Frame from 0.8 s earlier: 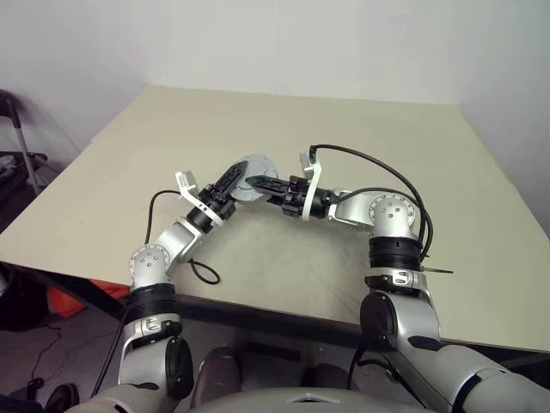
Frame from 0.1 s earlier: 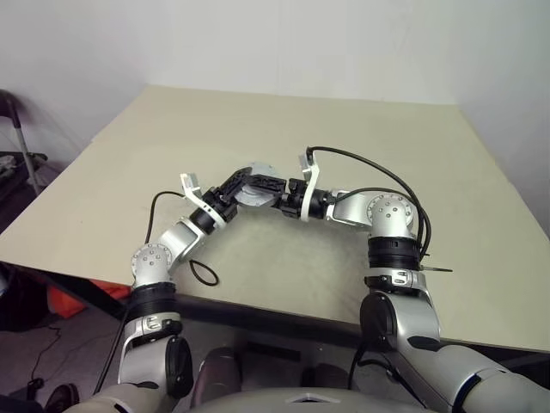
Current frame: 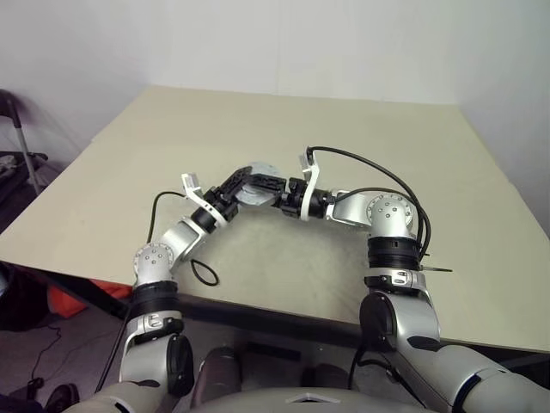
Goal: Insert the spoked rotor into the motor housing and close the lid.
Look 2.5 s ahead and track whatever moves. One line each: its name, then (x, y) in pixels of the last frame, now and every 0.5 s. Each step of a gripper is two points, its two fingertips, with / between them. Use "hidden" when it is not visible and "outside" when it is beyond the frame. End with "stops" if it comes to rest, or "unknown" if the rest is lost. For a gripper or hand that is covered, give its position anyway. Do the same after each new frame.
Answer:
round gray motor housing with lid: (257, 184) (196, 188) (156, 196) (148, 205) stops
left gripper: (250, 168)/(247, 188) (186, 174)/(188, 194) (144, 182)/(150, 201) (123, 182)/(127, 202) (122, 169)/(135, 177) (185, 170)/(209, 173)
right gripper: (243, 179)/(250, 198) (260, 174)/(266, 186) (270, 172)/(275, 179) (271, 173)/(277, 180) (281, 174)/(295, 173) (311, 184)/(334, 171)

